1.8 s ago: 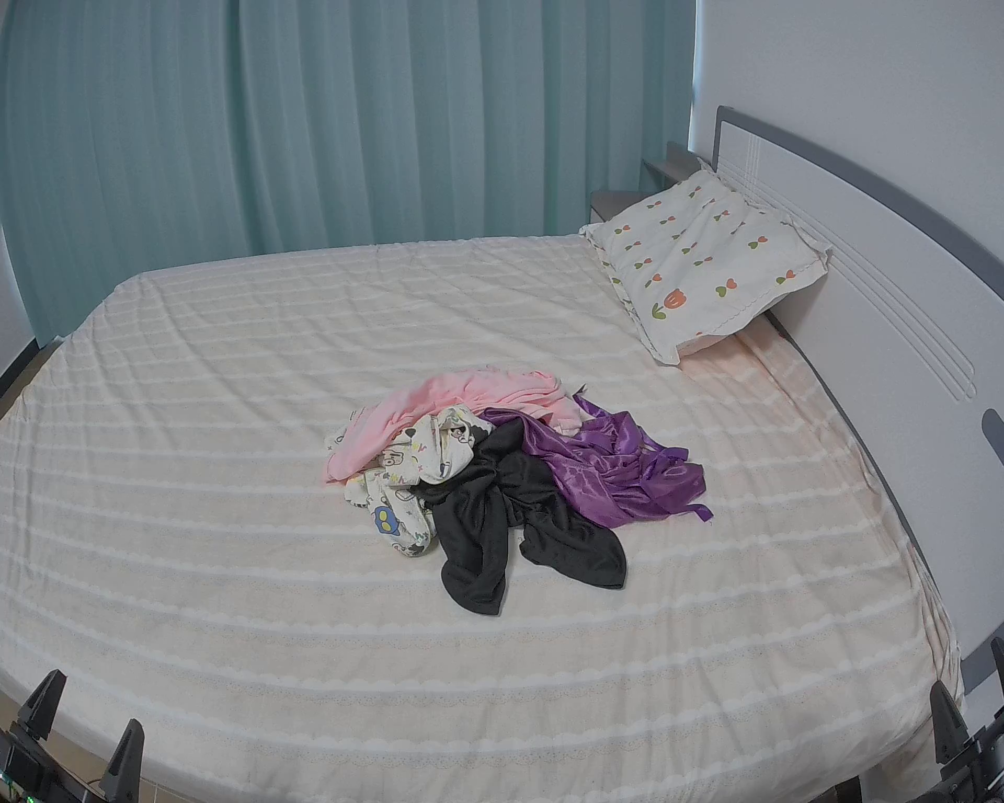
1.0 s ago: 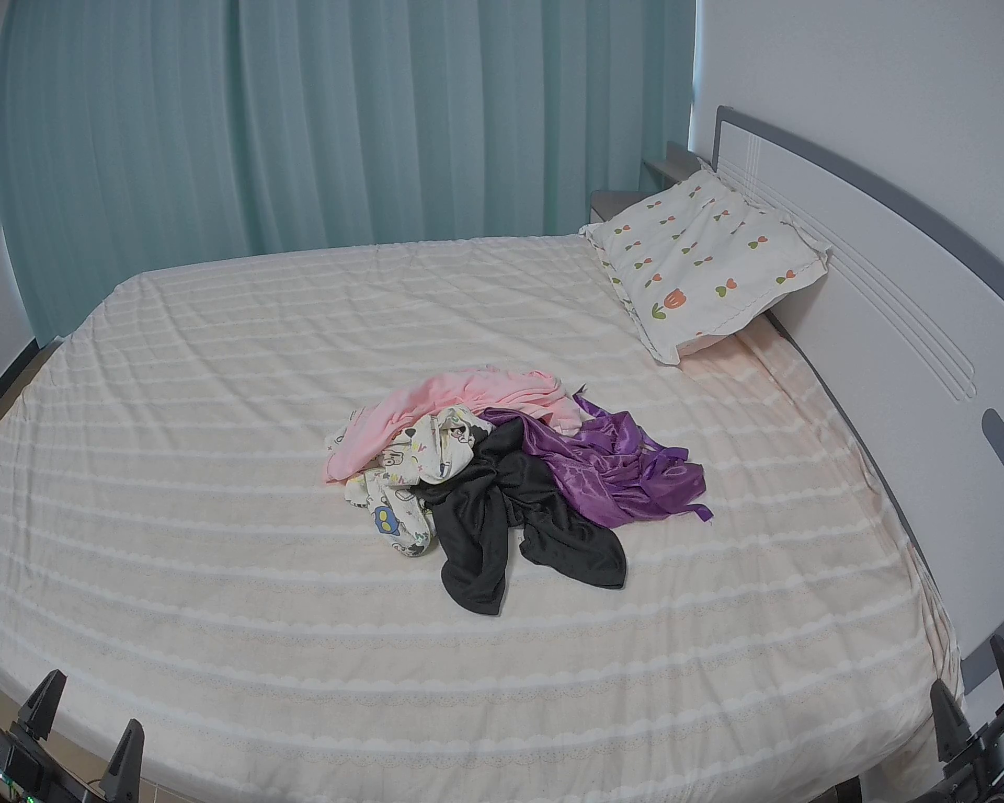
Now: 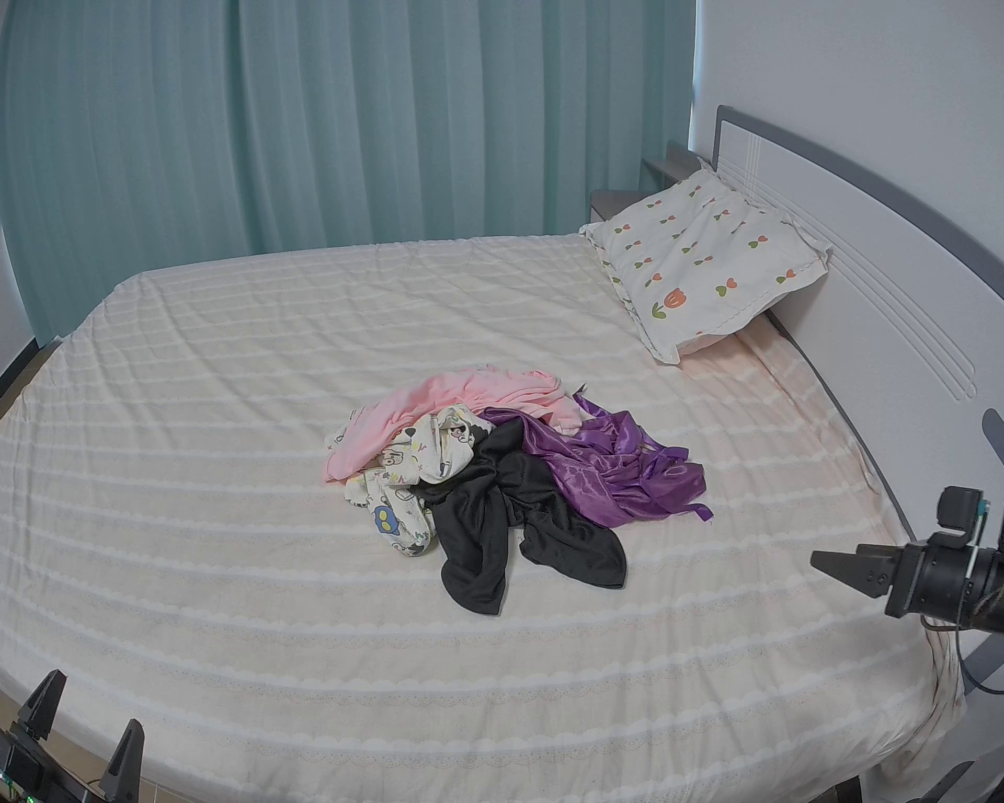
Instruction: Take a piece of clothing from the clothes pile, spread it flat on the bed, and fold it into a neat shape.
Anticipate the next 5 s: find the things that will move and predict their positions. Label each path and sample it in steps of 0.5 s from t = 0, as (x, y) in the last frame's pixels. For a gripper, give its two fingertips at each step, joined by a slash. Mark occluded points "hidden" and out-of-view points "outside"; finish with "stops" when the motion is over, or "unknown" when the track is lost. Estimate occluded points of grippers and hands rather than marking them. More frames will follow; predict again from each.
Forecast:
black T-shirt: (511, 516) (511, 516) (511, 516) (511, 516) (511, 516) (511, 516) (513, 517) (534, 530) (573, 547) (598, 565) (598, 565)
robot's right gripper: (817, 553)/(860, 548) (712, 538)/(768, 548) (630, 524)/(692, 539) (599, 530)/(658, 550) (575, 547)/(637, 565) (561, 542)/(620, 559) (589, 547)/(593, 548) (640, 574)/(643, 576) (732, 596)/(734, 598) (764, 634)/(767, 635) (766, 631)/(768, 632)

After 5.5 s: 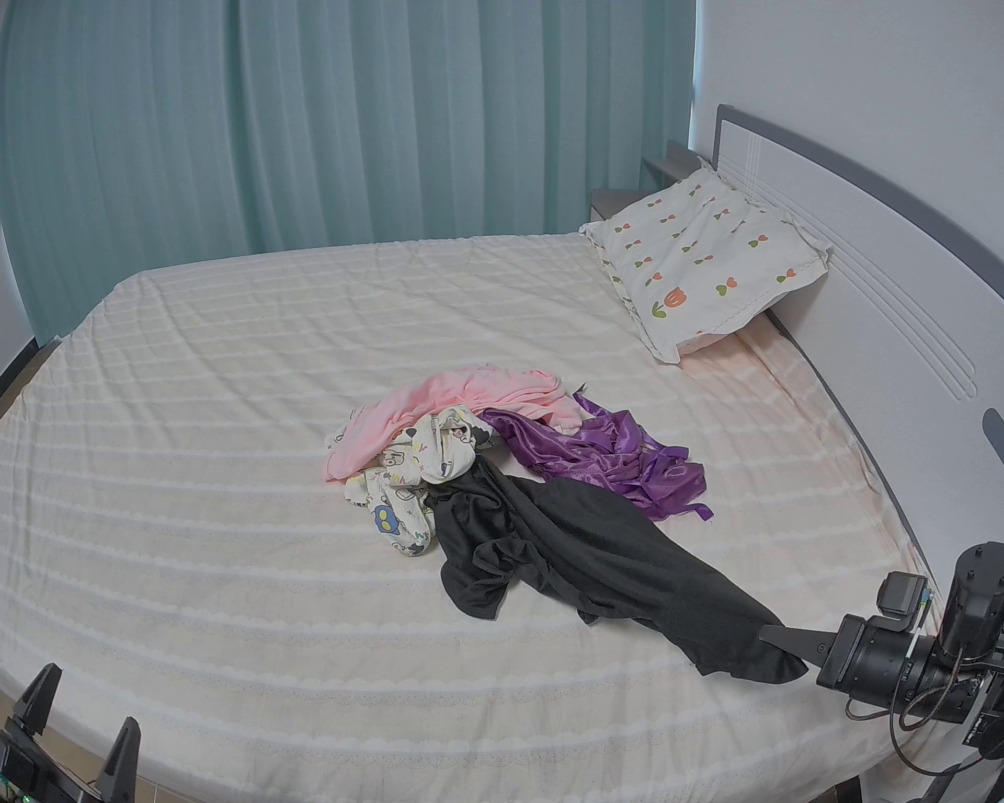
black T-shirt: (599, 565) (599, 565) (599, 565) (599, 565) (599, 565) (599, 564) (599, 563) (597, 559) (594, 558) (570, 593) (556, 610)
robot's left gripper: (57, 668)/(132, 719) (72, 629)/(142, 686) (208, 634)/(277, 675) (336, 637)/(414, 637) (417, 597)/(491, 587) (440, 592)/(511, 582) (469, 586)/(473, 585) (444, 568)/(449, 566) (389, 435)/(393, 431) (398, 527)/(403, 525) (381, 582)/(386, 580)
robot's right gripper: (766, 629)/(768, 631) (765, 630)/(767, 631) (765, 631)/(767, 632) (765, 632)/(767, 633) (765, 632)/(767, 634) (765, 632)/(767, 633) (765, 632)/(767, 633) (771, 600)/(773, 601) (860, 351)/(858, 355) (762, 551)/(762, 552) (750, 566)/(750, 567)

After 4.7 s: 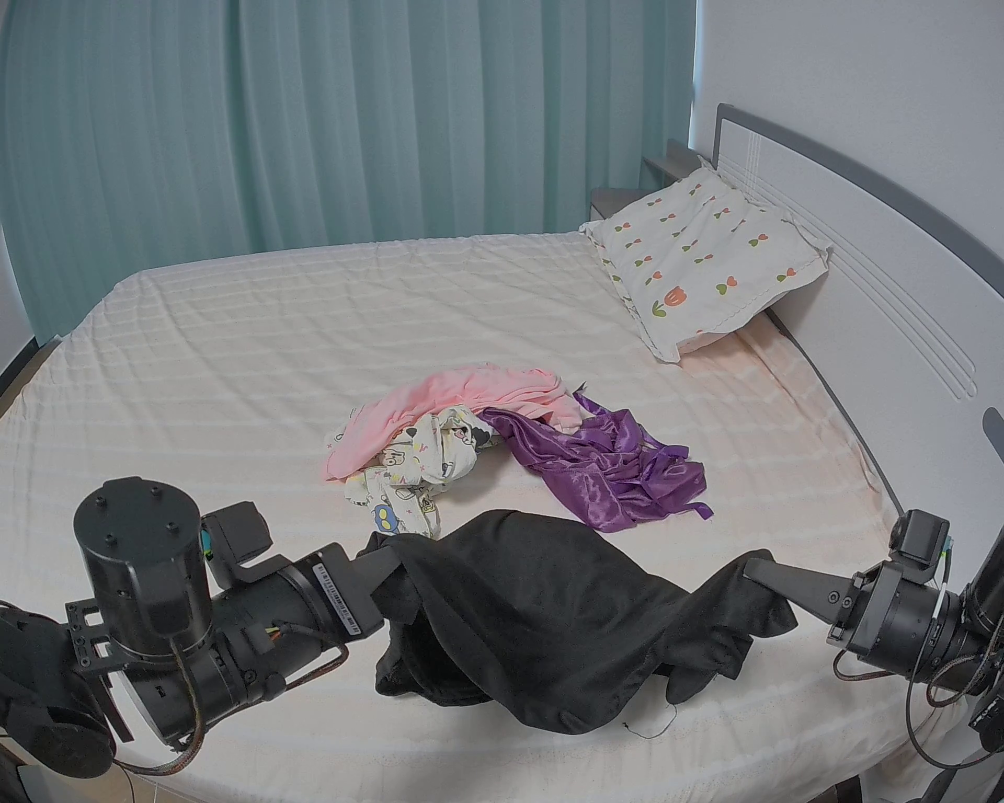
black T-shirt: (555, 616) (557, 605) (556, 594) (558, 588) (568, 591) (585, 598) (593, 610) (596, 623) (599, 634) (602, 644) (610, 648)
robot's left gripper: (393, 553)/(398, 551) (384, 596)/(389, 593) (378, 589)/(383, 587) (372, 586)/(376, 583) (371, 586)/(376, 584) (370, 585)/(375, 583) (369, 584)/(374, 582) (370, 592)/(374, 589) (372, 599)/(376, 597) (374, 606)/(379, 603) (386, 623)/(391, 621)
robot's right gripper: (752, 564)/(752, 565) (746, 567)/(747, 568) (749, 562)/(750, 563) (753, 552)/(754, 554) (760, 542)/(761, 543) (759, 544)/(760, 545) (759, 545)/(760, 546) (759, 546)/(760, 547) (757, 551)/(758, 552) (759, 551)/(760, 552) (759, 589)/(759, 589)

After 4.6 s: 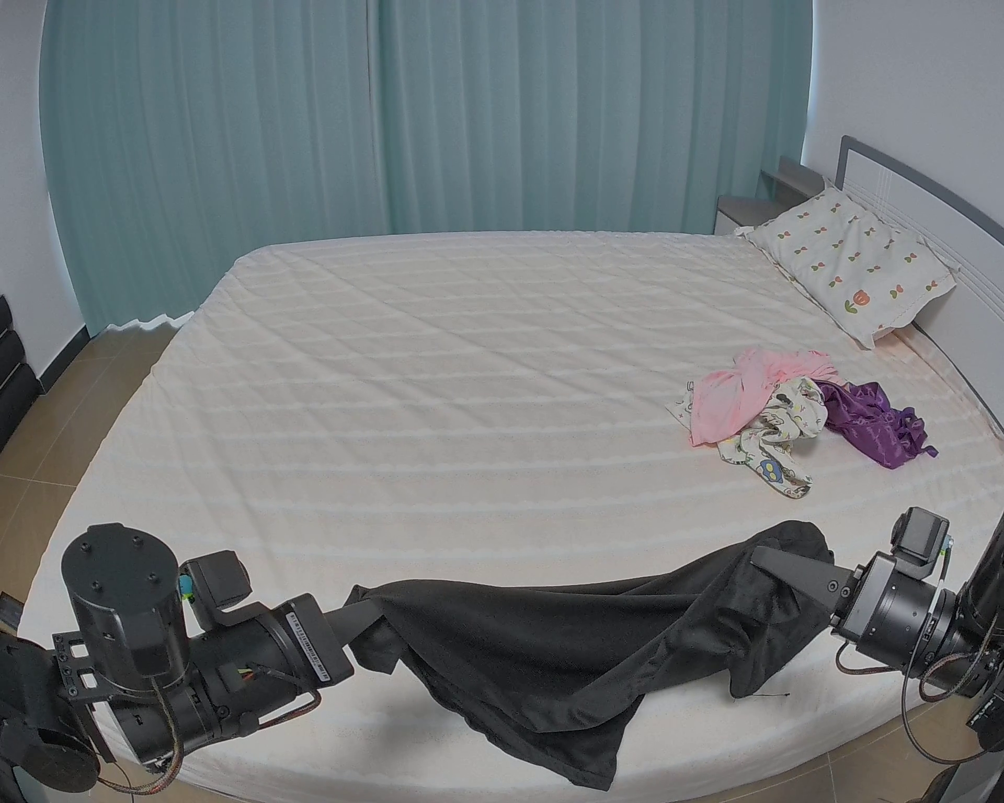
black T-shirt: (602, 646) (612, 649) (621, 652) (625, 620) (623, 575) (604, 534) (601, 553) (588, 572) (575, 609) (570, 628) (570, 630)
robot's left gripper: (375, 607)/(380, 605) (390, 628)/(394, 627) (387, 645)/(392, 644) (295, 524)/(297, 521) (320, 465)/(324, 460) (339, 435)/(343, 430) (347, 429)/(351, 425) (353, 467)/(356, 464) (340, 474)/(353, 460) (322, 497)/(369, 444) (303, 554)/(351, 498)
robot's right gripper: (760, 552)/(760, 553) (764, 596)/(765, 596) (859, 585)/(856, 584) outside (909, 218)/(907, 222) (835, 233)/(835, 236) (797, 262)/(799, 265) (746, 267)/(748, 270) (696, 311)/(704, 323) (688, 373)/(730, 408) (696, 478)/(742, 505)

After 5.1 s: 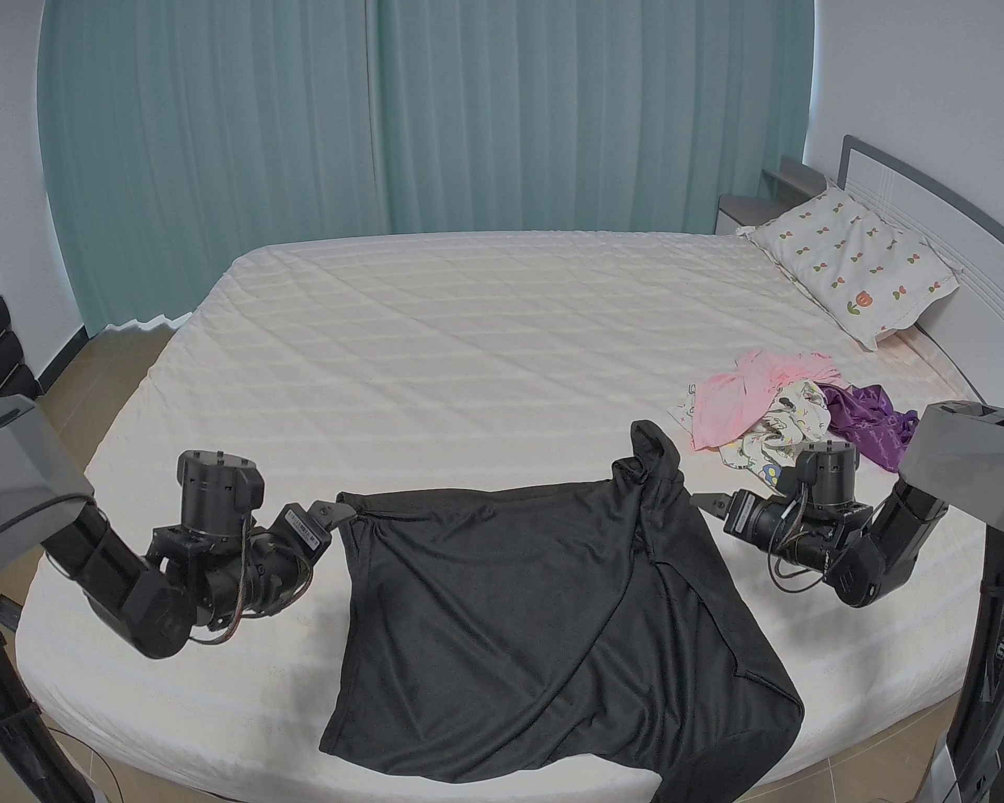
black T-shirt: (569, 631) (568, 608) (572, 602) (578, 599) (584, 597) (585, 596) (586, 595) (589, 591) (591, 588) (589, 575) (587, 558)
robot's left gripper: (305, 572)/(351, 513) (315, 625)/(357, 565) (321, 630)/(362, 571) (320, 631)/(361, 573) (320, 631)/(360, 573) (320, 632)/(361, 573) (320, 631)/(361, 573) (319, 631)/(359, 573) (319, 633)/(360, 575) (320, 641)/(363, 585) (318, 657)/(369, 610)
robot's right gripper: (694, 496)/(742, 520) (692, 566)/(751, 566) (683, 555)/(742, 551) (724, 528)/(780, 531) (795, 506)/(843, 521) (761, 498)/(808, 515) (706, 506)/(761, 507) (757, 471)/(807, 482) (784, 455)/(827, 480) (775, 509)/(817, 539) (782, 546)/(818, 579)

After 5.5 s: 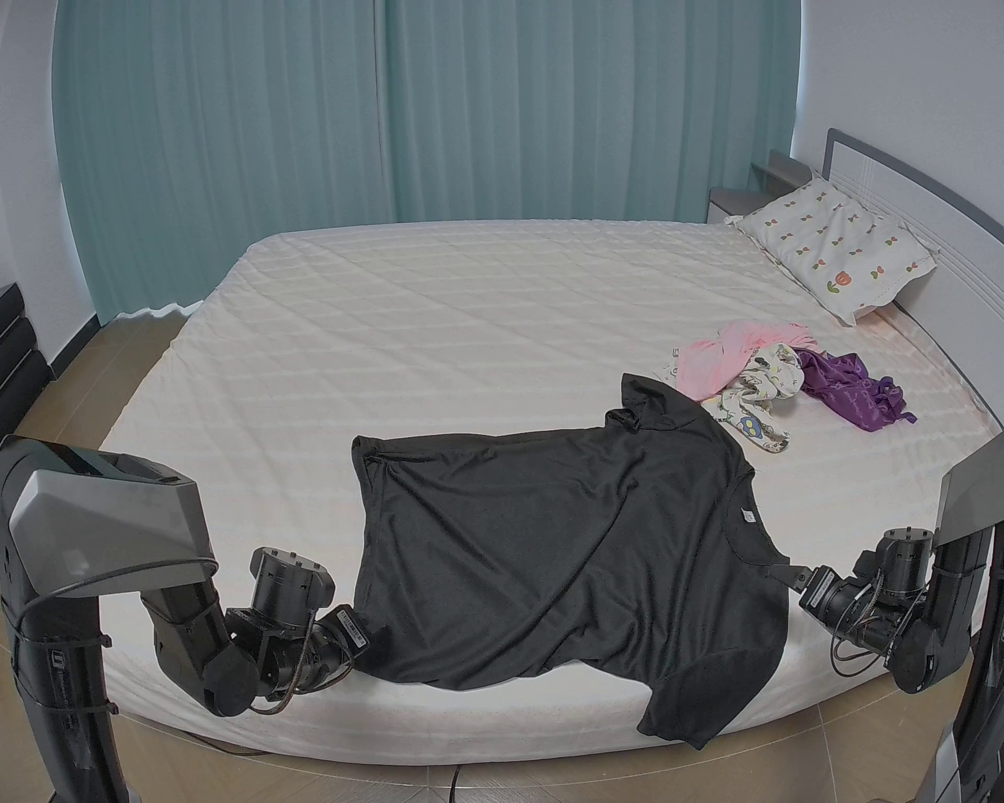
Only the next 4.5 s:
black T-shirt: (587, 557) (582, 557) (577, 558) (578, 558) (580, 558) (582, 566) (581, 574) (578, 582) (581, 607) (584, 627)
robot's left gripper: (336, 653)/(380, 621) (329, 647)/(333, 644) (310, 643)/(314, 640) (311, 642)/(314, 640) (311, 643)/(314, 640) (313, 661)/(317, 659) (319, 698)/(323, 696) (297, 687)/(360, 660) (313, 658)/(368, 617) (315, 651)/(367, 606)
robot's right gripper: (775, 569)/(810, 601) (760, 619)/(800, 639) (747, 644)/(789, 658) (743, 632)/(761, 639) (767, 646)/(770, 647) (791, 647)/(794, 648) (800, 641)/(803, 642) (790, 618)/(830, 634) (805, 547)/(830, 587) (799, 540)/(824, 580)

